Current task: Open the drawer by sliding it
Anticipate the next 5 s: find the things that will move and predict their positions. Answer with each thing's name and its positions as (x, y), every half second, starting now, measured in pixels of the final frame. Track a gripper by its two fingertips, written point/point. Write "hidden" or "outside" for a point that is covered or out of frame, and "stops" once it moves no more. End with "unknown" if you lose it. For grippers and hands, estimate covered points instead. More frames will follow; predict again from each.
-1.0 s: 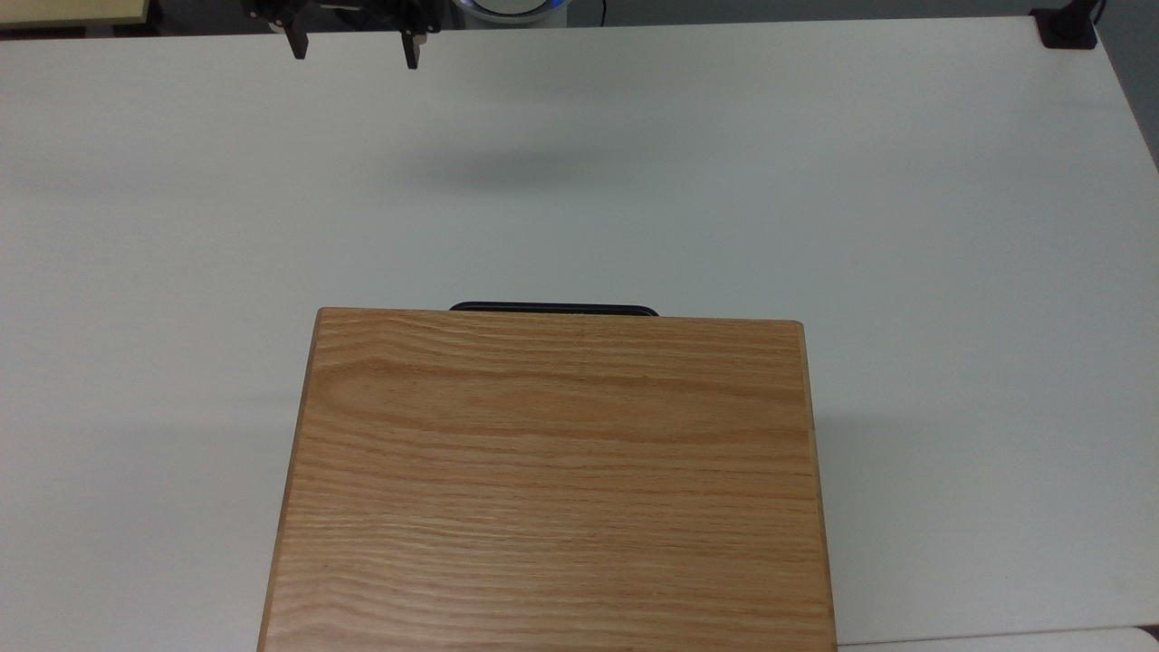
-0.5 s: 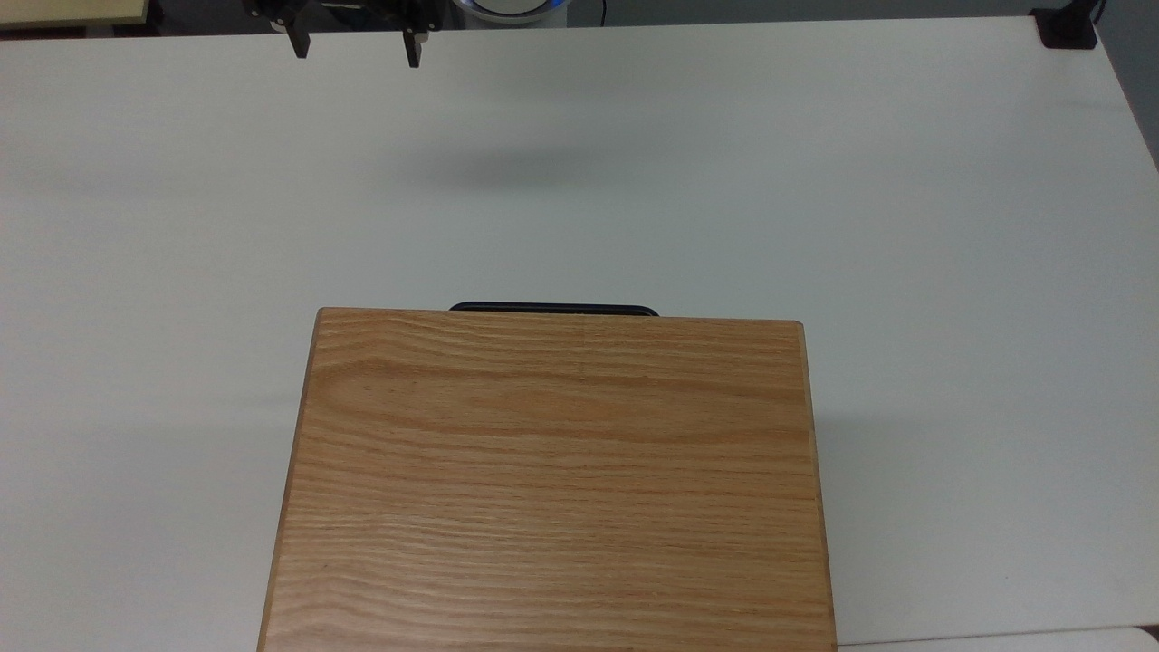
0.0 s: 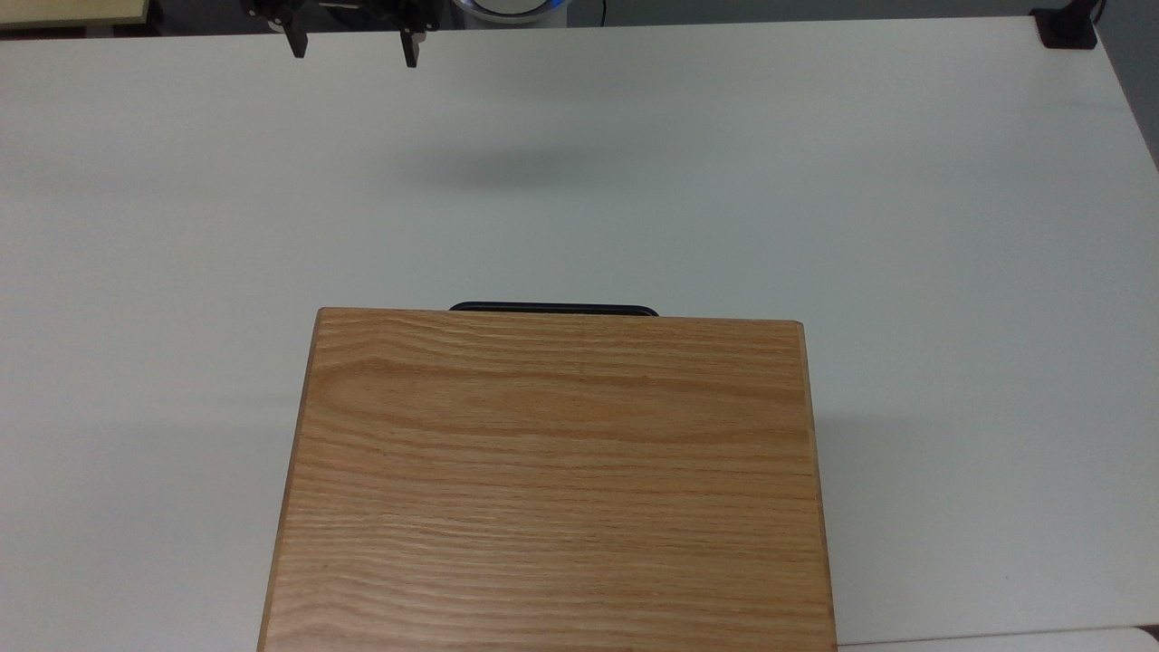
wooden drawer with black handle: (551, 482) (551, 482) (551, 482) (551, 482) (551, 482) (551, 482) (552, 484) (549, 467) (548, 364) (545, 273) (540, 214)
gripper: (312, 62)/(413, 70) (330, 71)/(431, 77) (357, 86)/(456, 89) (426, 149)/(520, 165) (475, 188)/(535, 221) (563, 301)/(582, 334) (572, 336)/(576, 346) (565, 319)/(569, 329) (561, 210)/(565, 217) (551, 131)/(557, 138) (543, 69)/(555, 81)

